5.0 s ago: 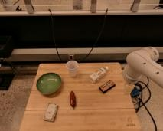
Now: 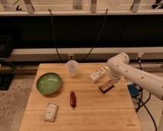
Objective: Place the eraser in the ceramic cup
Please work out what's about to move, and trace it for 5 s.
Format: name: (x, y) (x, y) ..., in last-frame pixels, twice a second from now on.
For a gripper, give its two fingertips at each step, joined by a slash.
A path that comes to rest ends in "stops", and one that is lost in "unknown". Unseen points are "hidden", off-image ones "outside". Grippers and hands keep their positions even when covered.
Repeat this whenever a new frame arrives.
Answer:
robot's right gripper: (117, 91)/(107, 78) (116, 91)/(106, 78) (116, 91)/(105, 79) (116, 92)/(104, 80) (115, 92)/(104, 81) (115, 93)/(104, 83) (115, 93)/(104, 83) stops

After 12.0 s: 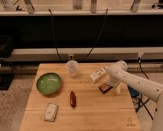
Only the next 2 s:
robot's right gripper: (117, 95)/(104, 85) (117, 95)/(103, 85) (116, 94)/(102, 85) (116, 94)/(103, 85) (112, 92)/(107, 88)

